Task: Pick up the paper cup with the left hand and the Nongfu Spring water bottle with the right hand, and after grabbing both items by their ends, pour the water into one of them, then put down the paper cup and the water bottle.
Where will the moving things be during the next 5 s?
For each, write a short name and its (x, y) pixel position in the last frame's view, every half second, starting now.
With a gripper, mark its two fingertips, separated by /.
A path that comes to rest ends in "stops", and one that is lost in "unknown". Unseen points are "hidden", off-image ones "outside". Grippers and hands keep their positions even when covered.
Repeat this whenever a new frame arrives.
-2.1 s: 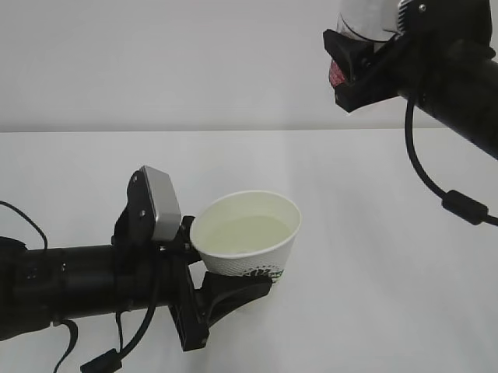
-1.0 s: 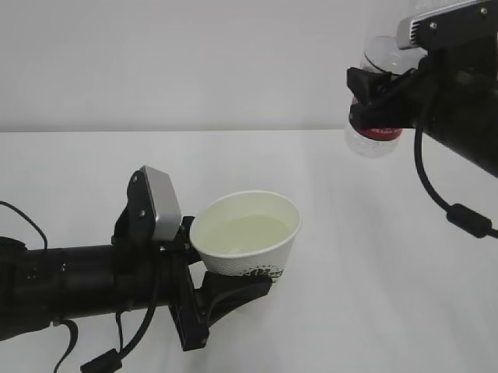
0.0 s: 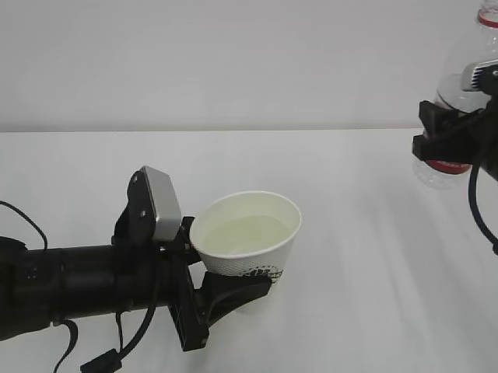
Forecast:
white paper cup: (246, 246) (245, 251) (243, 235) (243, 234) (242, 233) (241, 230) (240, 227) stops
clear water bottle with red label: (462, 99) (494, 102) (482, 110) (462, 103) (444, 105) (430, 118) (420, 131) (421, 132) stops
robot's left gripper: (247, 248)/(264, 282) (244, 252)/(261, 285) (245, 236)/(264, 267) (245, 236)/(264, 267) (245, 235)/(263, 265) (242, 231)/(262, 260) stops
robot's right gripper: (426, 112)/(467, 103) (469, 108)/outside (453, 120)/(492, 116) (429, 113)/(466, 107) (412, 115)/(447, 110) (400, 133)/(433, 128) (394, 139)/(425, 134) (395, 140)/(427, 135) (394, 127)/(438, 121) (396, 123)/(440, 116) (402, 123)/(448, 117)

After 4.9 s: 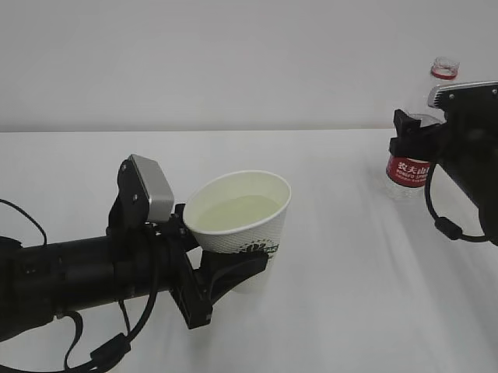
white paper cup: (239, 226) (239, 226) (239, 226) (238, 224) (237, 220) (230, 207) (217, 192) (204, 176) (202, 174) (187, 166) (143, 149)
robot's left gripper: (241, 229)/(261, 256) (241, 229)/(261, 256) (241, 229)/(261, 256) (241, 227)/(261, 254) (242, 225)/(262, 252) (233, 211)/(254, 235) (215, 191)/(239, 211) (202, 182)/(227, 199) (200, 180)/(226, 198) (185, 174)/(210, 189) (142, 159)/(168, 170)
robot's right gripper: (400, 122)/(446, 115) (414, 127)/(462, 120) (437, 127)/(489, 119) (447, 137)/outside (455, 152)/outside stops

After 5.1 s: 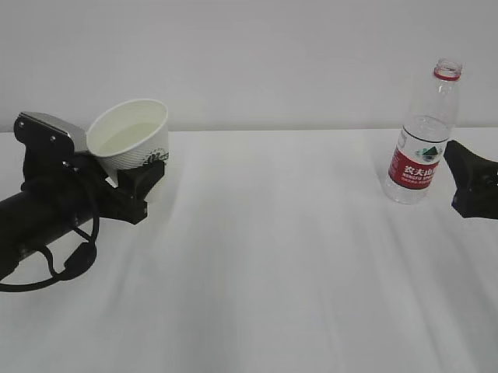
white paper cup: (132, 145) (84, 134) (55, 125) (45, 117) (36, 109) (34, 119) (50, 129) (61, 149) (60, 149) (60, 153) (61, 154)
robot's left gripper: (131, 156)/(158, 166) (82, 146)/(110, 153) (43, 135)/(72, 140) (42, 117)/(72, 121) (35, 126)/(64, 126) (34, 138)/(63, 136) (48, 144)/(75, 143) (57, 162)/(83, 161) (57, 162)/(84, 161) (50, 170)/(88, 168) (32, 192)/(74, 189)

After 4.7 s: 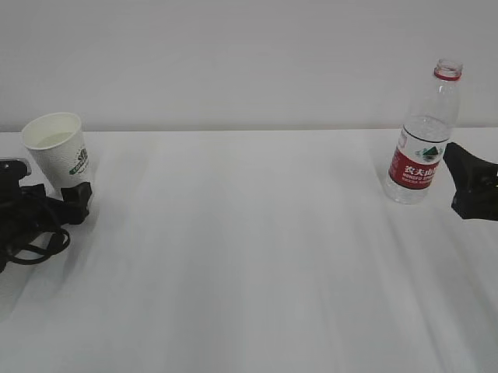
robot's left gripper: (46, 192)/(85, 190) (29, 195)/(71, 193) (15, 168)/(58, 167) outside/(33, 114) outside outside outside outside outside outside outside
robot's right gripper: (452, 155)/outside (452, 155)/outside (457, 147)/outside (481, 120)/outside outside outside outside outside outside outside outside

